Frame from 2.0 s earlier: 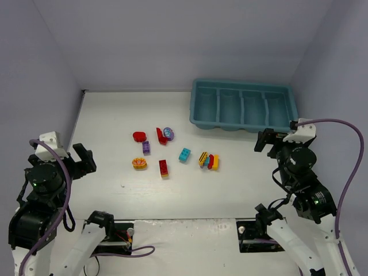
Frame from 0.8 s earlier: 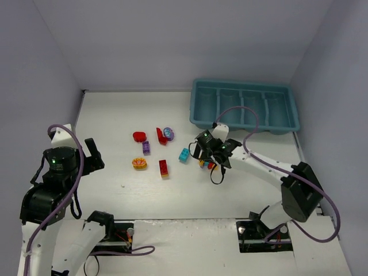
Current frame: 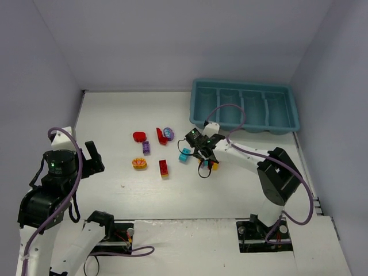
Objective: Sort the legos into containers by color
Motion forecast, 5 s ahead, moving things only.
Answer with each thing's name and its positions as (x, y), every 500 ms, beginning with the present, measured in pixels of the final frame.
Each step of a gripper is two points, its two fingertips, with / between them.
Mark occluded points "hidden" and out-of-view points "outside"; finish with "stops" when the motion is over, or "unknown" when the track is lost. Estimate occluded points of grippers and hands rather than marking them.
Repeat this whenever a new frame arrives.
yellow black-striped brick: (203, 159) hidden (280, 107) (279, 109) hidden (273, 109) (273, 109) (273, 109) hidden hidden hidden
teal brick: (185, 155) (185, 155) (185, 155) (185, 155) (185, 155) (185, 155) (185, 155) hidden hidden (253, 108) hidden
robot's left gripper: (75, 161)/(99, 155) (78, 160)/(102, 155) (84, 157)/(107, 153) (90, 156)/(112, 152) (94, 155)/(115, 150) (92, 159)/(114, 153) (92, 164)/(112, 157) (93, 166)/(113, 158) (93, 165)/(114, 158) (98, 161)/(118, 154) (101, 157)/(122, 150)
robot's right gripper: (200, 154)/(205, 155) (255, 103)/(261, 105) (279, 101)/(285, 102) (272, 93)/(289, 96) (231, 90)/(248, 89) (177, 142)/(196, 139) (179, 153)/(192, 155) (186, 144)/(192, 144) (255, 89)/(261, 91) (248, 97)/(263, 98) (214, 94)/(230, 90)

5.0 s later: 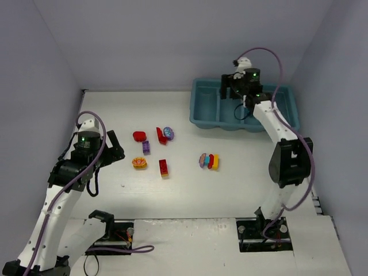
purple oval brick with blue print: (168, 134) (168, 134) (168, 134) (168, 134) (168, 134) (168, 135) hidden hidden hidden hidden (231, 103)
robot's left gripper: (101, 158)/(121, 151) (108, 158)/(127, 151) (104, 161)/(123, 153) (101, 164)/(120, 155) (101, 165)/(120, 156) (100, 166)/(120, 157) (96, 166)/(116, 158) (94, 164)/(114, 154) (102, 165)/(122, 157) stops
robot's right gripper: (218, 93)/(234, 90) (168, 145)/(181, 136) (160, 140)/(174, 133) (165, 131)/(178, 128) (165, 130)/(176, 127) (164, 135)/(174, 132) (168, 136)/(176, 133) (224, 84)/(234, 85) (225, 100)/(233, 101) (217, 97)/(234, 97) (164, 133)/(181, 124)

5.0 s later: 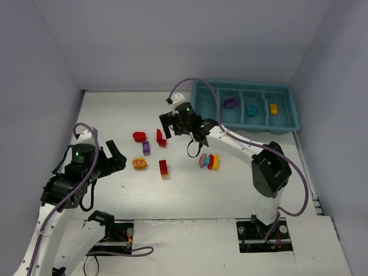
small red square brick: (163, 143) hidden hidden hidden hidden (206, 102) hidden (206, 102) (206, 102) (206, 102) hidden
red curved brick: (159, 136) hidden (159, 136) (159, 136) (159, 136) (159, 136) (159, 136) (159, 136) (160, 136) hidden (204, 111)
robot's left gripper: (105, 165)/(124, 158) (105, 164)/(124, 158) (104, 164)/(124, 158) (104, 165)/(123, 158) (105, 164)/(124, 157) (106, 161)/(126, 153) (106, 160)/(125, 153) (105, 165)/(124, 156) (104, 168)/(122, 159) (113, 160)/(132, 152) (127, 139)/(145, 134)
robot's right gripper: (165, 130)/(183, 122) (160, 155)/(174, 143) (161, 146)/(168, 140) (167, 135)/(172, 132) (207, 90)/(215, 89) (202, 92)/(214, 91) (161, 112)/(177, 108) (155, 129)/(169, 127) (157, 136)/(162, 135) (192, 96)/(197, 96) (204, 96)/(213, 96)

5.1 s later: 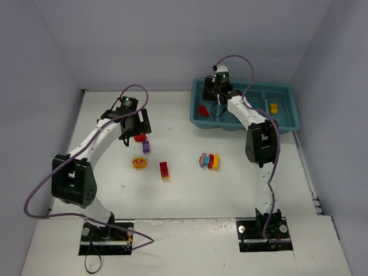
red curved brick: (204, 111) (205, 113) (205, 113) (205, 113) (205, 113) (205, 113) (204, 118) stops
red oval brick: (139, 136) (139, 136) (139, 136) (141, 136) (169, 110) hidden (207, 108) stops
purple rectangular brick: (146, 148) (146, 148) (146, 148) (146, 148) (146, 148) (146, 148) (146, 148) (146, 148) (146, 148) (149, 145) (158, 134)
robot's left gripper: (130, 137)/(148, 133) (135, 133)/(151, 130) (130, 137)/(147, 134) (135, 138)/(145, 137) (158, 113)/(169, 112) (192, 93)/(203, 93) (190, 95)/(204, 95) (156, 111)/(173, 110) (136, 144)/(151, 141) (146, 147)/(149, 146) (161, 124)/(164, 122)
robot's right gripper: (203, 96)/(212, 96) (214, 92)/(225, 92) (221, 116)/(231, 116) (224, 120)/(234, 121) (231, 121)/(242, 122) (235, 130)/(246, 131) (235, 133)/(246, 134) (231, 135)/(242, 136) (226, 135)/(236, 136) (219, 136)/(230, 137) (193, 137)/(203, 135)

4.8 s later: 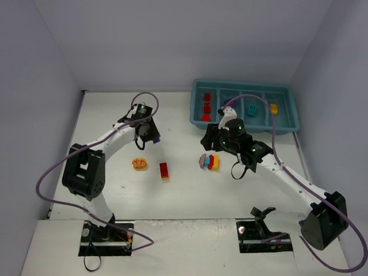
purple rectangular brick: (156, 139) (164, 124) (171, 111) (177, 111) (197, 107) hidden hidden (229, 117) hidden hidden hidden
yellow oval brick with orange print: (139, 163) (139, 163) (139, 163) (139, 163) (139, 163) (139, 163) (139, 163) (139, 163) (139, 163) (141, 160) (153, 143)
robot's left gripper: (154, 138)/(158, 136) (169, 117)/(172, 114) (173, 117)/(175, 113) (174, 116)/(176, 112) (143, 126)/(155, 113) (122, 152)/(139, 145) (123, 161)/(141, 155) (128, 161)/(147, 158) (133, 163)/(150, 163) (137, 162)/(148, 162) (149, 135)/(159, 141)
robot's right gripper: (202, 141)/(212, 139) (176, 129)/(186, 126) (169, 123)/(179, 119) (173, 118)/(177, 116) (194, 115)/(199, 114) (228, 107)/(233, 108) (223, 106)/(237, 109) (222, 102)/(238, 105) (216, 120)/(232, 122) (209, 122)/(224, 123) (185, 122)/(197, 121)

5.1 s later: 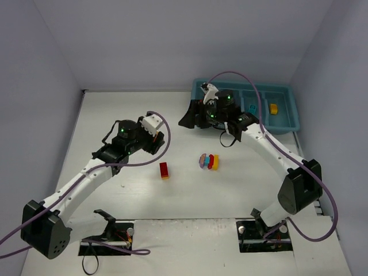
yellow oval brick with orange print: (156, 138) (166, 139) (171, 139) (197, 128) (264, 104) (277, 109) (277, 119) (277, 124) hidden hidden (277, 124)
red, yellow and teal brick stack: (164, 171) (164, 171) (164, 171) (164, 171) (164, 171) (164, 171) (164, 171) (164, 171) (166, 163) (169, 138) (178, 136)
robot's left gripper: (153, 132)/(162, 140) (163, 130)/(170, 140) (167, 132)/(174, 143) (159, 124)/(174, 138) (142, 143)/(162, 145) (144, 157)/(164, 154) (152, 164)/(171, 162) (159, 172)/(171, 171) (163, 165)/(169, 164) (163, 136)/(168, 136) (176, 135)/(179, 137)
robot's right gripper: (179, 124)/(190, 123) (166, 135)/(176, 133) (166, 137)/(170, 136) (192, 122)/(198, 121) (276, 92)/(283, 95) (277, 103)/(284, 105) (272, 95)/(287, 99) (257, 95)/(272, 101) (232, 106)/(246, 110) (198, 122)/(206, 118) (185, 136)/(189, 130)

